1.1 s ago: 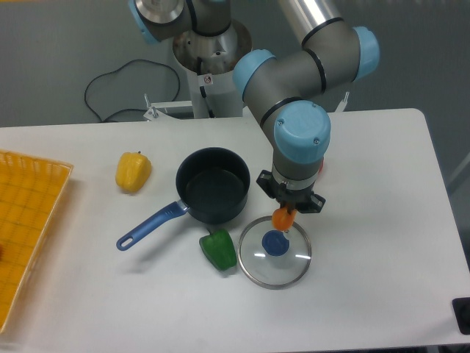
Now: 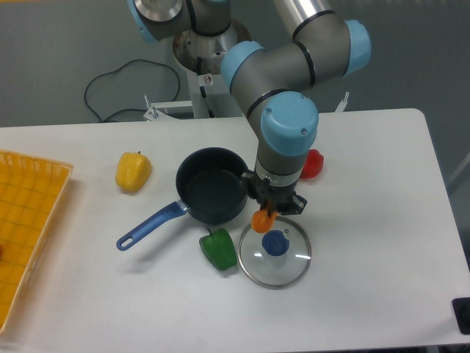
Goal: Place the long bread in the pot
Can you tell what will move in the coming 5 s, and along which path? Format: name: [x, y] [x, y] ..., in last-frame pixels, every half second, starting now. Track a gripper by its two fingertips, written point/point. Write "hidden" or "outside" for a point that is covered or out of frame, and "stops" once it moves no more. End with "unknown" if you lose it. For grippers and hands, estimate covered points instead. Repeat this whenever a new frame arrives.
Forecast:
long orange bread: [268, 183] [250, 181] [227, 190] [222, 198] [217, 197] [211, 197] [205, 198] [202, 195] [202, 197] [203, 202] [203, 202]
gripper: [271, 211]/[270, 210] [253, 210]/[251, 208] [226, 218]/[224, 217] [217, 228]/[215, 227] [211, 224]/[209, 223] [203, 223]/[200, 221] [193, 227]/[190, 225] [189, 223]/[186, 221] [191, 221]/[186, 217] [192, 233]/[187, 229] [192, 230]/[188, 226]

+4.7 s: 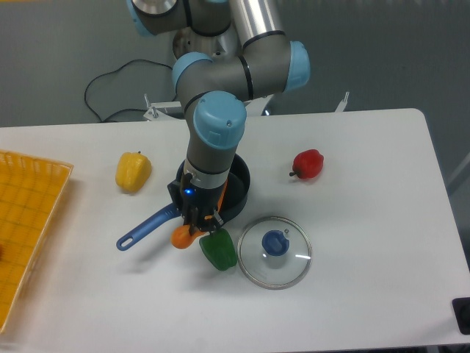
long orange bread: [203, 204] [203, 201] [203, 199] [203, 198] [202, 196] [202, 195] [201, 194] [201, 194] [201, 193] [201, 194] [201, 200]
gripper: [192, 233]/[188, 229] [191, 229]/[187, 225] [190, 226]/[186, 221] [189, 223]/[185, 219] [189, 221]/[184, 217] [187, 217]/[183, 212] [187, 215]/[182, 210] [186, 214]/[182, 208] [187, 214]/[181, 206] [194, 215]/[183, 201] [202, 222]/[179, 193]

